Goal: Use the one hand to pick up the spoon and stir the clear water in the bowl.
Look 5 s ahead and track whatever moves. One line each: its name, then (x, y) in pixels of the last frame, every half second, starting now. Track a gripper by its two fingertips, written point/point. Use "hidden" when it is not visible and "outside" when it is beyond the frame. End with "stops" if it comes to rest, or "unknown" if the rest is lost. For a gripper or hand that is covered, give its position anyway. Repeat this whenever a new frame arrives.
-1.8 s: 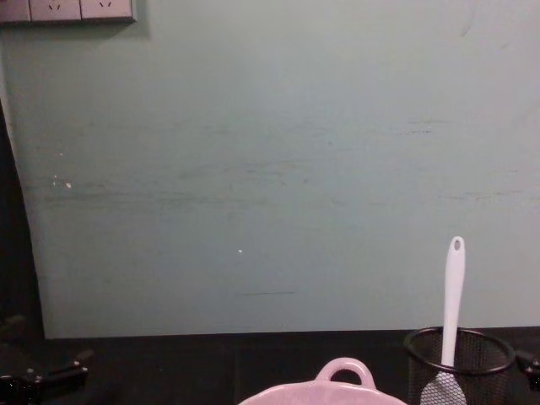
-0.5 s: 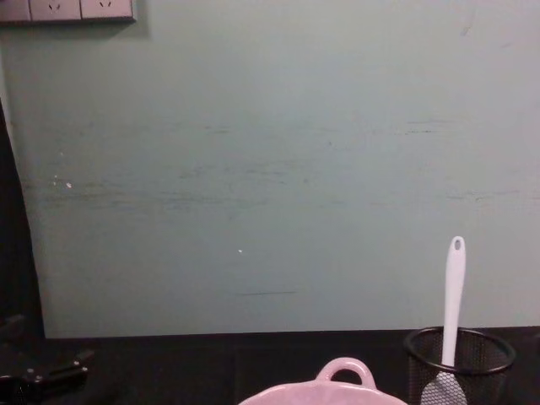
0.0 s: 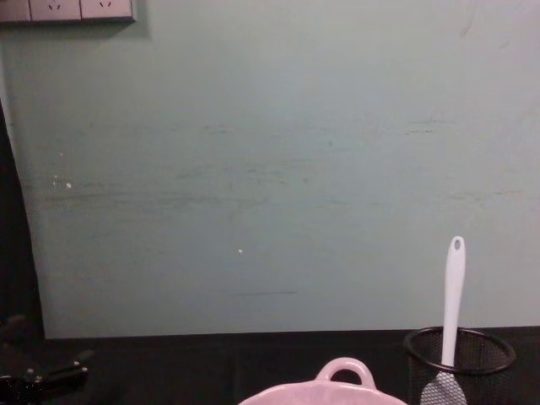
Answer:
robot's right gripper: outside (534, 257)/outside (471, 268)/(497, 298) (442, 267)/(466, 295) (435, 268)/(455, 298) (431, 267)/(450, 297) (431, 264)/(450, 294) (431, 268)/(450, 297) (432, 271)/(446, 293) (438, 278)/(444, 286) (442, 281)/(445, 285)

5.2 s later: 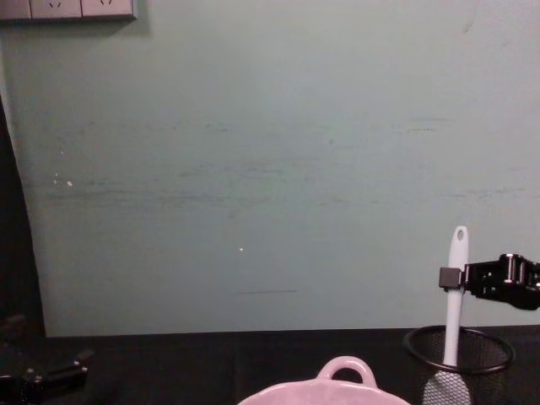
white silicone spatula: (451, 344) (467, 293) (409, 286) (352, 280) (294, 273) (288, 302) (284, 327) (279, 334) (278, 366) (280, 357) (317, 354)
robot's right gripper: (444, 277)/(447, 280) (453, 228)/(457, 228) (429, 139)/(433, 139) (317, 133)/(321, 132) (281, 204)/(286, 202) (269, 260)/(273, 256) (269, 261)/(274, 257) (265, 263)/(269, 258) (258, 315)/(262, 308) (258, 294)/(263, 288) (306, 293)/(311, 286)

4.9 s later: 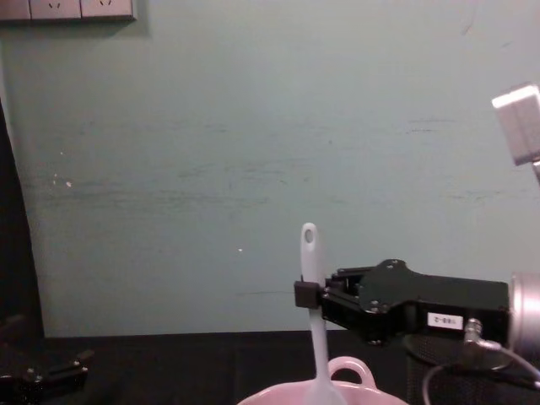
white silicone spatula: (320, 350) (299, 364) (278, 347) (329, 337) (314, 347) (316, 332) (326, 330) (310, 349) (274, 343) (317, 331) (316, 332)
robot's right gripper: (301, 291)/(306, 285) (274, 307)/(278, 300) (250, 285)/(256, 279) (319, 277)/(324, 271) (275, 287)/(281, 280) (252, 273)/(258, 267) (314, 264)/(320, 259) (289, 285)/(296, 279) (243, 280)/(249, 275) (290, 266)/(296, 261) (315, 281)/(321, 276)

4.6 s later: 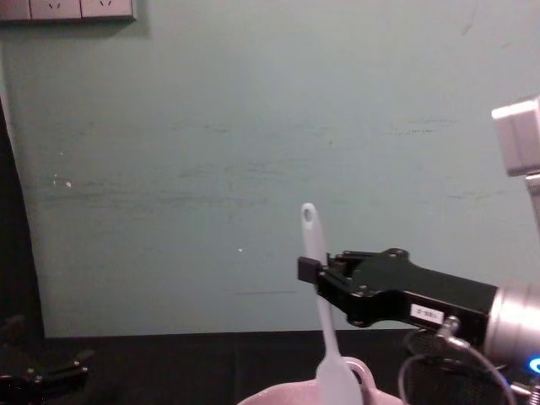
white silicone spatula: (329, 328) (313, 333) (297, 337) (307, 342) (314, 351) (280, 355) (305, 343) (311, 350) (250, 368) (288, 337) (338, 343)
robot's right gripper: (303, 266)/(309, 261) (306, 287)/(312, 282) (244, 288)/(251, 283) (289, 274)/(296, 269) (304, 287)/(310, 281) (237, 291)/(243, 285) (284, 276)/(290, 271) (301, 284)/(307, 279) (221, 299)/(228, 293) (253, 275)/(259, 270) (305, 278)/(312, 273)

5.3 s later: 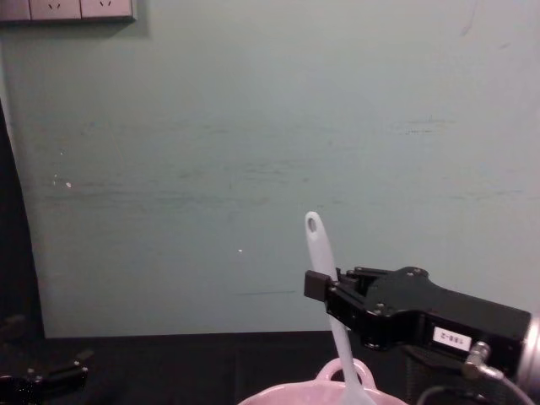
white silicone spatula: (344, 353) (364, 372) (357, 343) (328, 336) (322, 352) (297, 369) (286, 343) (282, 350) (278, 368) (298, 363) (325, 352)
robot's right gripper: (311, 282)/(317, 277) (328, 305)/(335, 300) (342, 299)/(348, 293) (290, 260)/(296, 254) (299, 297)/(304, 289) (276, 303)/(282, 295) (253, 283)/(259, 276) (323, 273)/(329, 268) (276, 302)/(282, 295) (256, 289)/(263, 283) (308, 281)/(314, 275)

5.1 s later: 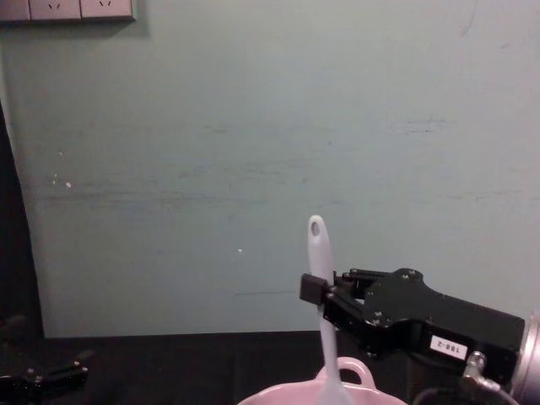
white silicone spatula: (330, 349) (330, 349) (331, 349) (332, 349) (326, 314) (351, 258) (434, 221) (482, 220) (474, 256) (467, 292) (466, 313)
robot's right gripper: (306, 284)/(312, 279) (240, 294)/(247, 288) (279, 274)/(285, 268) (305, 284)/(312, 278) (288, 257)/(295, 252) (338, 183)/(344, 182) (450, 130)/(456, 132) (500, 143)/(506, 146) (491, 182)/(497, 185) (473, 222)/(479, 225) (470, 251)/(476, 253)

